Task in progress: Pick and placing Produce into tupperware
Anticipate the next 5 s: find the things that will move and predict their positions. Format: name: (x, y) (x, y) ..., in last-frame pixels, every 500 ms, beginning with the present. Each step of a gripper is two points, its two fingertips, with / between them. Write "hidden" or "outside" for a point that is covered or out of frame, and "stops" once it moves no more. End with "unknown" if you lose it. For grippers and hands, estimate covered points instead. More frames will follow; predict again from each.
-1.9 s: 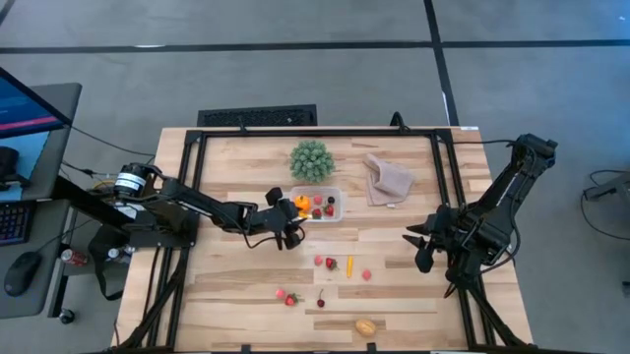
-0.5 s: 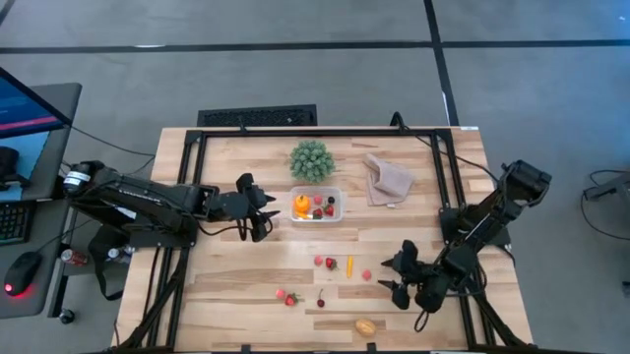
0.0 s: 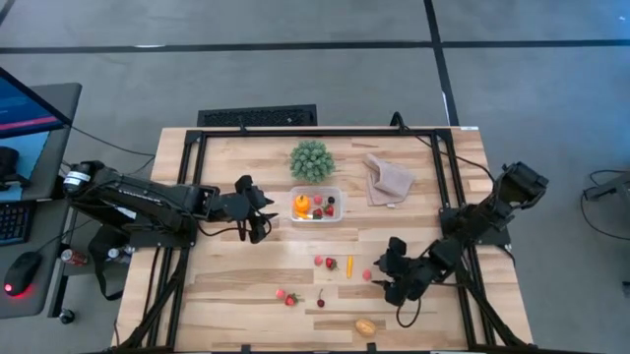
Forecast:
small pink fruit: (366, 274) (366, 274) (366, 274) (366, 274) (366, 274) (366, 273) (362, 268) (359, 263) (355, 253) (348, 225) (344, 202)
robot's left gripper: (274, 203)/(277, 214) (274, 205)/(277, 216) (274, 205)/(277, 215) (274, 205)/(277, 216) (274, 207)/(277, 217) (274, 207)/(277, 217) (274, 207)/(277, 217) (275, 209)/(278, 219) (275, 212)/(278, 224) stops
robot's right gripper: (372, 281)/(374, 265) (371, 279)/(372, 264) (370, 278)/(371, 264) (365, 283)/(366, 269) (362, 283)/(363, 271) (363, 279)/(363, 273) (363, 278)/(364, 273) (358, 272)/(359, 267) (349, 257)/(350, 252) (341, 228)/(343, 223) (339, 203)/(341, 200)

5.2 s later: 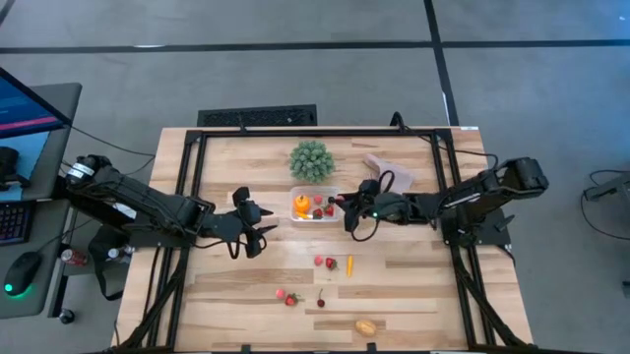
small pink fruit: (339, 199) (326, 202) (323, 203) stops
robot's left gripper: (273, 214)/(276, 226) (273, 214)/(276, 225) (272, 214)/(275, 225) (272, 213)/(275, 224) (273, 213)/(276, 225) (273, 212)/(276, 223) (288, 233)/(288, 245) (305, 250)/(303, 261) (318, 255)/(316, 266) stops
robot's right gripper: (334, 200)/(337, 197) (321, 203)/(324, 199) (316, 198)/(319, 195) (313, 205)/(318, 198) (322, 225)/(325, 214) (352, 248)/(353, 240) (373, 261)/(375, 252) (385, 276)/(387, 269) (393, 287)/(395, 280) (397, 285)/(399, 278) (398, 278)/(399, 271)

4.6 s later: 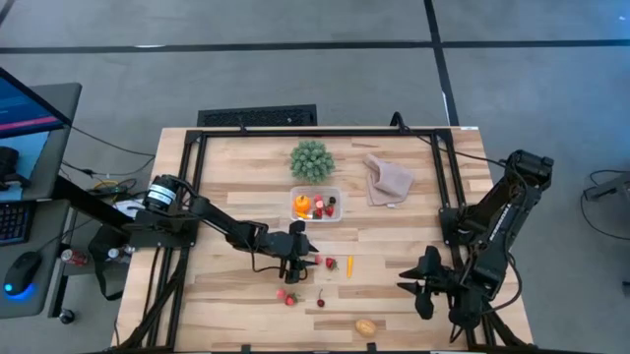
small pink fruit: (318, 260) (319, 258) (320, 257) (322, 256) (323, 249) (317, 224) (308, 200) (310, 202) (313, 207) stops
robot's left gripper: (318, 253)/(317, 264) (321, 255)/(320, 265) (319, 253)/(318, 264) (321, 255)/(321, 260) (325, 250)/(324, 255) (314, 222)/(316, 226) (308, 206)/(309, 210) (307, 203)/(310, 210) (308, 202)/(311, 212) (284, 209)/(284, 220) (266, 213)/(266, 225)
robot's right gripper: (397, 283)/(399, 276) (398, 278)/(400, 271) (398, 277)/(400, 270) (399, 276)/(401, 269) (399, 275)/(401, 268) (398, 272)/(400, 265) (393, 266)/(396, 259) (394, 264)/(396, 257) (394, 265)/(397, 258) (367, 265)/(370, 258) (341, 274)/(345, 263)

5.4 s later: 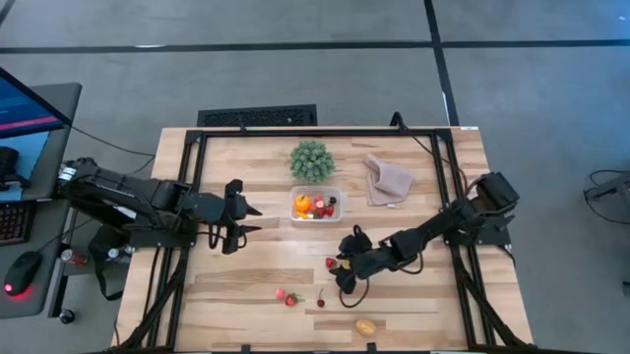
red strawberry: (331, 264) (333, 261) (335, 259) (336, 257) (309, 233) (245, 234) (244, 234) (243, 234) (243, 234) hidden hidden
robot's left gripper: (262, 215)/(261, 227) (260, 214)/(260, 226) (261, 212)/(261, 225) (261, 210)/(261, 222) (260, 210)/(261, 222) (257, 211)/(258, 223) (238, 219)/(238, 231) (239, 223)/(240, 234) (240, 225)/(242, 236) (242, 227)/(243, 237) (241, 226)/(243, 241)
robot's right gripper: (330, 271)/(336, 258) (329, 268)/(336, 255) (328, 260)/(335, 247) (333, 261)/(339, 248) (334, 256)/(337, 251) (330, 258)/(332, 253) (326, 253)/(328, 247) (328, 248)/(330, 242) (330, 248)/(332, 242) stops

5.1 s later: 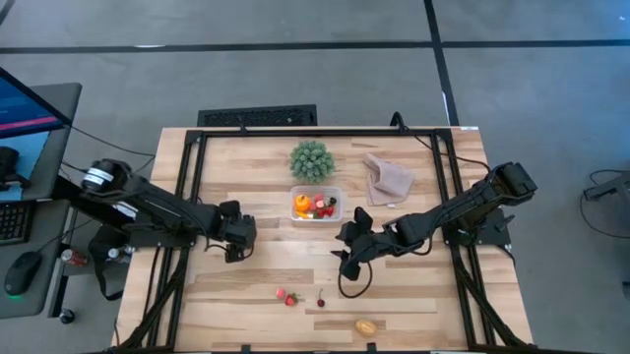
red strawberry: hidden hidden hidden hidden hidden hidden (303, 195) (309, 200) (313, 204) (311, 203) (318, 205)
robot's left gripper: (241, 226)/(243, 241) (243, 227)/(244, 242) (244, 231)/(245, 240) (250, 230)/(250, 239) (267, 224)/(268, 234) (292, 207)/(293, 217) (301, 194)/(303, 204) (311, 196)/(313, 206) stops
robot's right gripper: (332, 251)/(336, 239) (332, 251)/(336, 239) (332, 251)/(336, 239) (332, 250)/(336, 238) (333, 250)/(337, 238) (339, 259)/(343, 247) (348, 267)/(353, 255) stops

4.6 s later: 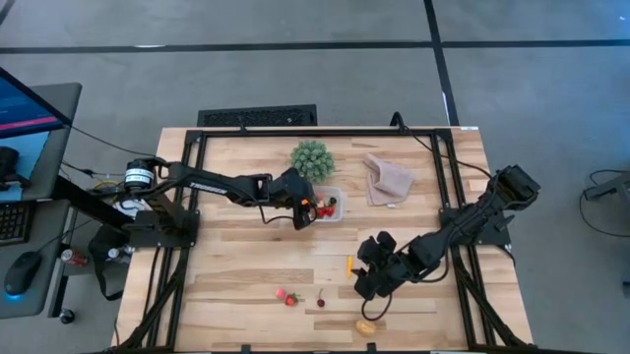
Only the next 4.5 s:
robot's left gripper: (313, 196)/(316, 205) (313, 194)/(316, 208) (307, 196)/(308, 212) (281, 190)/(284, 207) (271, 192)/(274, 208) stops
robot's right gripper: (352, 270)/(358, 258) (352, 266)/(358, 255) (356, 272)/(363, 262) (350, 266)/(360, 261) (348, 261)/(358, 256) (345, 263)/(355, 259) (349, 263)/(356, 260) (354, 261)/(356, 260) (351, 259)/(351, 259) (340, 249)/(340, 249)

